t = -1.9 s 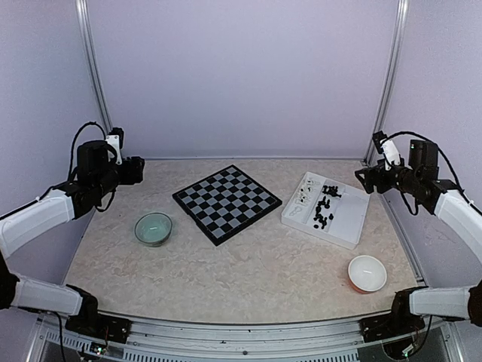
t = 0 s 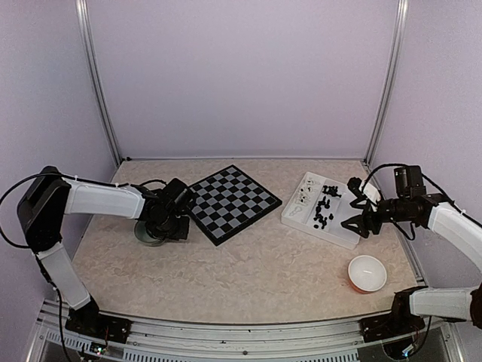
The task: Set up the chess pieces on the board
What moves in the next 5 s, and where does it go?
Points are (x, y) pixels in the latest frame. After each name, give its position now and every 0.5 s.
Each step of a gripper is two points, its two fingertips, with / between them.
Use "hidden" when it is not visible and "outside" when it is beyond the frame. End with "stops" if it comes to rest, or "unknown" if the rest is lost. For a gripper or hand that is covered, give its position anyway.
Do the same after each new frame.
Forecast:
green bowl: (152, 229) (127, 226) stops
black and grey chessboard: (227, 203) (227, 203) (227, 203) (227, 203) (227, 203) (227, 203) (226, 204) (221, 214) (213, 231) (207, 241) (207, 241)
robot's left gripper: (178, 234)/(178, 234) (152, 229)/(152, 229) (187, 187)/(200, 187) (203, 184)/(219, 184) (199, 192)/(217, 191) (190, 169)/(210, 164) (190, 179)/(209, 175) (179, 199)/(199, 195) (178, 228)/(201, 228) (164, 223)/(190, 221) (160, 221)/(184, 220)
robot's right gripper: (342, 224)/(351, 205) (343, 227)/(352, 207) (336, 229)/(344, 210) (282, 195)/(292, 179) (260, 189)/(274, 179) (256, 200)/(271, 192) (254, 202)/(268, 193) (249, 208)/(261, 196) (243, 223)/(252, 209) (244, 236)/(251, 218) (262, 220)/(266, 198)

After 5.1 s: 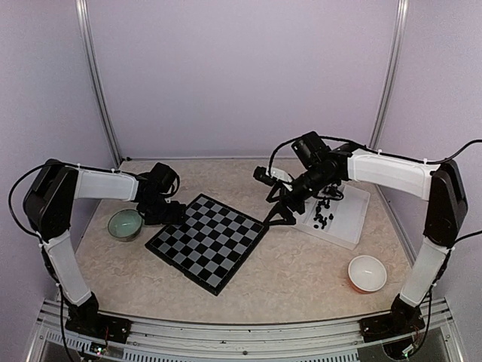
black and grey chessboard: (207, 241) (216, 251) (228, 260) stops
black chess piece: (328, 204) (328, 204) (328, 204) (328, 204) (328, 204) (328, 204) (328, 204) (328, 204) (328, 202) (317, 196) (270, 260)
robot's left gripper: (161, 222)/(185, 222) (168, 242)/(194, 244) (177, 271)/(203, 275) (188, 184)/(216, 190) (183, 132)/(213, 135) (184, 150)/(214, 160) (204, 159)/(225, 167) (205, 160)/(226, 168) (205, 160)/(226, 168) (191, 154)/(211, 157) (187, 153)/(207, 155)
robot's right gripper: (266, 223)/(269, 201) (277, 223)/(279, 202) (284, 219)/(287, 199) (308, 191)/(315, 178) (323, 189)/(331, 177) (327, 193)/(333, 186) (326, 200)/(332, 195) (327, 202)/(330, 200) (331, 199)/(332, 198) (318, 190)/(319, 188) (272, 263)/(271, 261)

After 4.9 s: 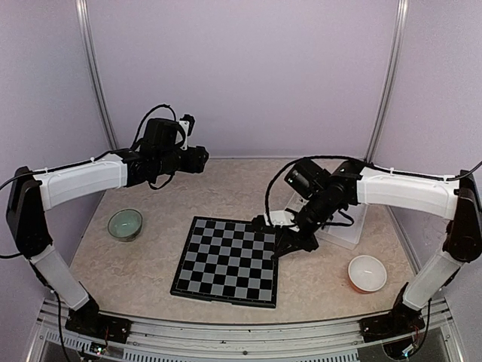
black chess piece: (273, 257) (249, 275) (240, 287) (241, 291) stops
black chess piece: hidden hidden hidden hidden hidden (324, 201) (323, 201) (324, 195) (326, 186) (261, 231) (218, 274)
robot's left gripper: (187, 153)/(207, 156) (183, 147)/(203, 148) (170, 141)/(189, 139) (170, 140)/(189, 138) (171, 140)/(190, 138) (178, 143)/(197, 141) (180, 147)/(199, 146) (181, 147)/(200, 146) (182, 147)/(201, 146) (173, 146)/(192, 144) (172, 145)/(190, 143)
robot's right gripper: (276, 255)/(276, 253) (245, 278)/(244, 276) (240, 290)/(239, 288) (242, 293)/(238, 286) (253, 248)/(252, 238) (323, 195)/(329, 190) (321, 201)/(327, 197) (321, 199)/(324, 197) (327, 188)/(328, 187) (260, 223)/(260, 221) (212, 280)/(211, 277)

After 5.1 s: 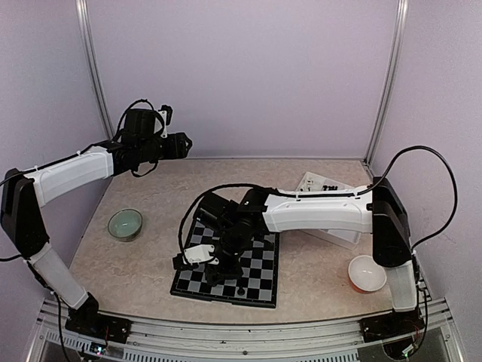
robot's left gripper: (172, 145)/(191, 143) (171, 145)/(190, 143) (170, 144)/(188, 142) (170, 144)/(188, 142) (170, 143)/(188, 140) (175, 144)/(193, 143) (221, 185)/(239, 192) (226, 185)/(244, 190) (225, 188)/(243, 192) (225, 189)/(243, 193) (222, 191)/(240, 195)
robot's right gripper: (210, 283)/(209, 280) (202, 282)/(201, 280) (203, 285)/(203, 282) (201, 287)/(200, 285) (202, 292)/(200, 282) (223, 265)/(220, 249) (318, 203)/(322, 197) (324, 217)/(329, 212) (320, 213)/(323, 210) (321, 218)/(323, 216) (326, 204)/(327, 203)

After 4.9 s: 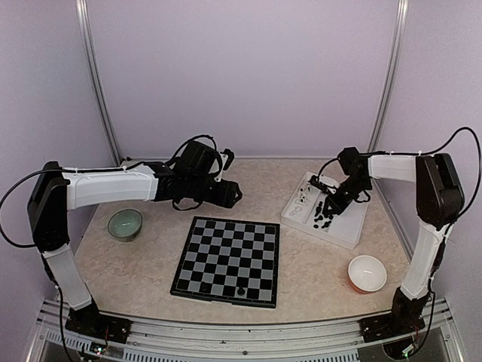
black chess piece: (325, 215) (288, 230) (269, 271) (267, 284) stops
black chess piece: (319, 219) (319, 220) hidden hidden hidden hidden (319, 221) (319, 221) (319, 221) (319, 216) (312, 186)
robot's left gripper: (223, 192)/(241, 196) (211, 181)/(230, 184) (179, 171)/(199, 171) (172, 174)/(191, 173) (173, 176)/(191, 175) (174, 177)/(192, 175) (188, 183)/(206, 184) (194, 188)/(211, 190) (194, 189)/(211, 191) (196, 187)/(214, 189) (228, 184)/(242, 185)
robot's right gripper: (324, 213)/(325, 212) (299, 210)/(300, 209) (266, 277)/(266, 275) (265, 285)/(265, 283) (263, 287)/(262, 281) (262, 285)/(259, 272) (310, 211)/(312, 205) (321, 220)/(322, 214) (321, 223)/(321, 216) (323, 222)/(324, 218) (310, 187)/(311, 183)

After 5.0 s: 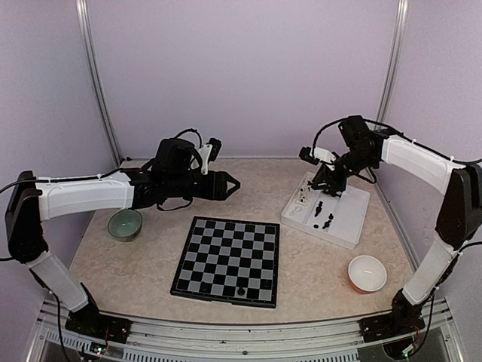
black chess piece: (314, 186) (292, 188) (278, 188) (278, 186) (257, 194) (208, 244) (181, 273) (182, 282) stops
robot's left gripper: (225, 184)/(239, 185) (261, 177)/(271, 177) (270, 186)/(278, 186) (275, 186)/(279, 186) (262, 191)/(264, 190) (199, 237)/(203, 238) (174, 269)/(177, 269) (181, 276)/(185, 277) (179, 278)/(188, 279) (190, 240)/(206, 243) (235, 218)/(250, 222)
robot's right gripper: (312, 187)/(313, 184) (280, 198)/(280, 194) (277, 192)/(277, 188) (278, 191)/(278, 188) (278, 197)/(279, 183) (303, 211)/(303, 198) (303, 210)/(303, 196) (303, 210)/(303, 196) (303, 211)/(303, 198) (316, 188)/(320, 179) (317, 205)/(324, 200)

